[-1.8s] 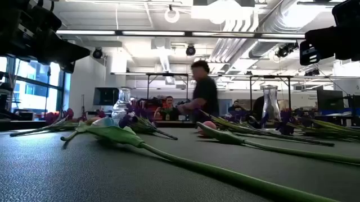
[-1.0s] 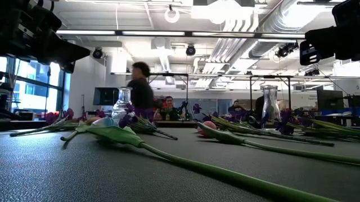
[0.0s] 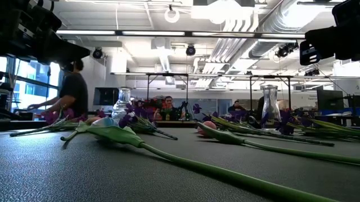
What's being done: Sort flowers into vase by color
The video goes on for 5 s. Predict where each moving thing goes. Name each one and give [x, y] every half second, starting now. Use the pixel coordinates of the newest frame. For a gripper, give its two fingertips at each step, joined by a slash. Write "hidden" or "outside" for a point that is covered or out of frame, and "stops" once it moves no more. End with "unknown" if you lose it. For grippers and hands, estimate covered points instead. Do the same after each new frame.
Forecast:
pink tulip: [253, 144] [253, 144] [253, 144] [253, 144] [253, 144] [253, 144] [253, 144] [240, 140] [221, 85] [203, 43] [191, 23]
left gripper: [90, 51]/[89, 54] [91, 48]/[90, 51] [92, 44]/[91, 48] [93, 43]/[92, 47] [95, 47]/[93, 51] [96, 49]/[94, 53] [95, 50]/[94, 55] [93, 49]/[92, 53] [89, 46]/[88, 50] [89, 43]/[88, 48] [98, 44]/[97, 49]
right gripper: [305, 34]/[306, 38] outside outside outside [243, 44]/[242, 42] [225, 95]/[228, 86] [223, 140]/[239, 137] [229, 143]/[238, 143] [197, 76]/[201, 80] [187, 26]/[190, 31] [185, 5]/[188, 10]

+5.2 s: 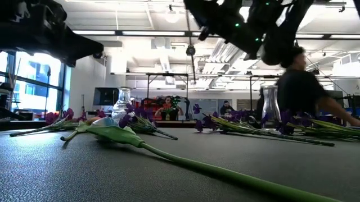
pink tulip: [188, 20] [250, 14] [265, 25] [264, 34] [262, 43] [259, 49] [258, 61] [260, 80] stops
left gripper: [103, 46]/[102, 51] [107, 49]/[107, 56] [108, 50]/[107, 56] [108, 49]/[107, 56] [108, 49]/[107, 56] [108, 49]/[107, 56] [108, 49]/[107, 56] [108, 49]/[107, 56] [108, 49]/[107, 56] [108, 49]/[107, 56] [116, 53]/[115, 57]
right gripper: [184, 2]/[187, 7] [247, 6]/[250, 11] [263, 13]/[266, 17] [261, 25]/[266, 27] [258, 35]/[262, 36] [254, 40]/[259, 42] [252, 46]/[259, 47] [251, 52]/[262, 53] [257, 45]/[269, 48] [251, 39]/[267, 38] [252, 42]/[262, 44]

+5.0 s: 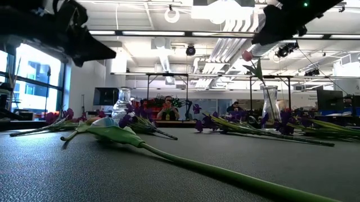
magenta flower bunch: [61, 123] [61, 123] [61, 123] [61, 123] [61, 123] [62, 123] [66, 123] [77, 98] [110, 43] [131, 10] [137, 27]
left gripper: [116, 53]/[115, 57] [105, 65]/[108, 62] [66, 99]/[79, 98] [47, 121]/[65, 121] [51, 124]/[69, 124] [51, 126]/[64, 127] [54, 130]/[60, 131] [61, 105]/[66, 105] [99, 55]/[102, 52] [130, 26]/[132, 22] [135, 46]/[135, 41]
right gripper: [252, 42]/[262, 44] [258, 62]/[266, 65] [258, 67]/[264, 68] [257, 69]/[262, 69] [256, 68]/[261, 68] [256, 68]/[261, 68] [256, 68]/[261, 68] [255, 67]/[260, 68] [253, 63]/[258, 65] [248, 57]/[256, 60] [238, 61]/[247, 63]

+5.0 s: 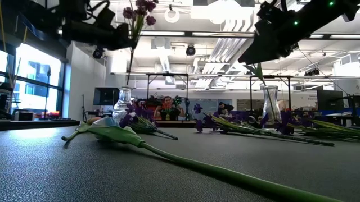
magenta flower bunch: [137, 27] [137, 37] [132, 44] [133, 61] [136, 64] stops
left gripper: [135, 46]/[135, 41] [134, 56]/[134, 51] [129, 62]/[129, 57] [130, 68]/[126, 48] [129, 74]/[122, 55] [124, 62]/[116, 38] [116, 57]/[111, 34] [106, 59]/[107, 43] [96, 61]/[102, 51] [90, 60]/[92, 47] [85, 59]/[81, 39]
right gripper: [238, 61]/[247, 63] [238, 59]/[247, 63] [236, 56]/[247, 60] [236, 56]/[247, 60] [236, 56]/[247, 60] [236, 55]/[246, 60] [237, 52]/[244, 60] [238, 47]/[242, 60] [240, 42]/[241, 60] [213, 73]/[216, 87] [178, 113]/[185, 120]

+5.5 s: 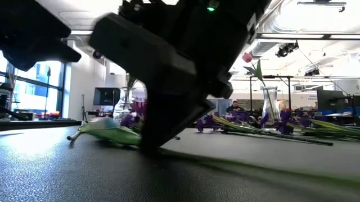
blue and white tulip: [175, 154] [228, 131] [255, 116] [249, 121] [256, 140] [256, 141] [245, 102] hidden [283, 11] [269, 16] [264, 21]
left gripper: [80, 58]/[70, 32] [75, 49]/[62, 19] [74, 42]/[59, 10] [76, 40]/[65, 9] [76, 40]/[65, 9] [76, 40]/[65, 9] outside outside outside outside outside
right gripper: [144, 152]/[154, 153] [225, 132]/[231, 134] [265, 119]/[271, 122] [249, 117]/[256, 120] [241, 117]/[251, 120] [237, 138]/[244, 140] [233, 102]/[238, 105] outside outside outside outside

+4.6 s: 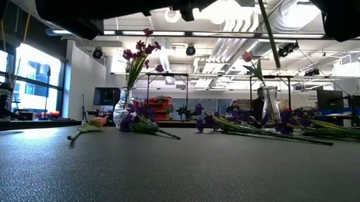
blue and white tulip: [265, 17] [263, 22] [263, 24] [264, 25] [266, 24] [262, 29] [245, 37] [230, 38] [214, 39] [214, 37] [259, 28]
left gripper: outside outside outside outside outside outside [240, 8]/[246, 4] [230, 10]/[234, 5] [219, 11]/[222, 6] [210, 18]/[213, 13] [200, 44]/[203, 38]

